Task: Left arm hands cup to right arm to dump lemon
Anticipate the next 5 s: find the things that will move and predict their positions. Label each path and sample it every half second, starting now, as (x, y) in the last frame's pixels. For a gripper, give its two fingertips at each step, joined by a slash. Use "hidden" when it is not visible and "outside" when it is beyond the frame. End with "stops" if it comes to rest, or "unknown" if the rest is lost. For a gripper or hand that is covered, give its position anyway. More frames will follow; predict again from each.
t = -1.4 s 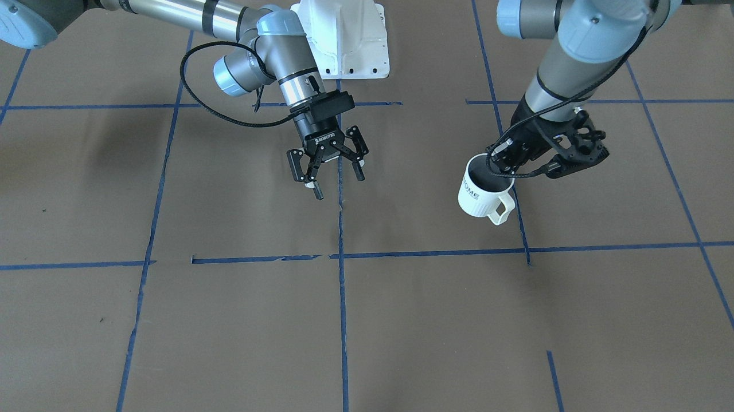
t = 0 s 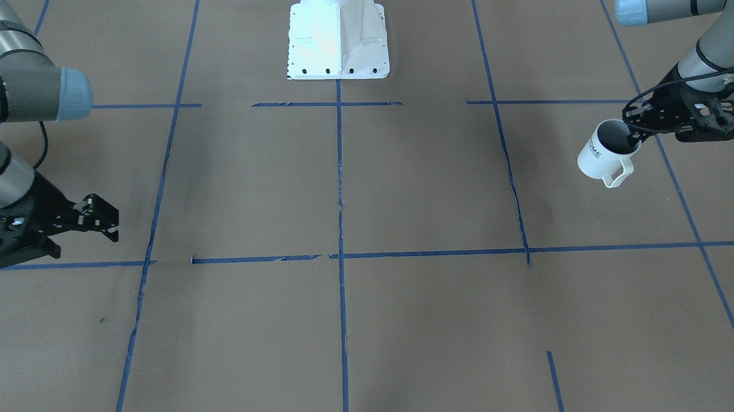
white mug: (608, 152) (615, 169) (610, 170) (603, 169) (601, 171) stops
robot's left gripper: (636, 140)/(634, 140) (644, 160)/(643, 160) (645, 165)/(643, 165) (630, 159)/(628, 159) (627, 160)/(625, 160) (625, 168)/(622, 168) (648, 170)/(613, 166) (712, 164)/(667, 156) outside outside outside
robot's right gripper: (115, 237)/(63, 252) (19, 223)/outside outside outside outside outside outside outside outside outside outside

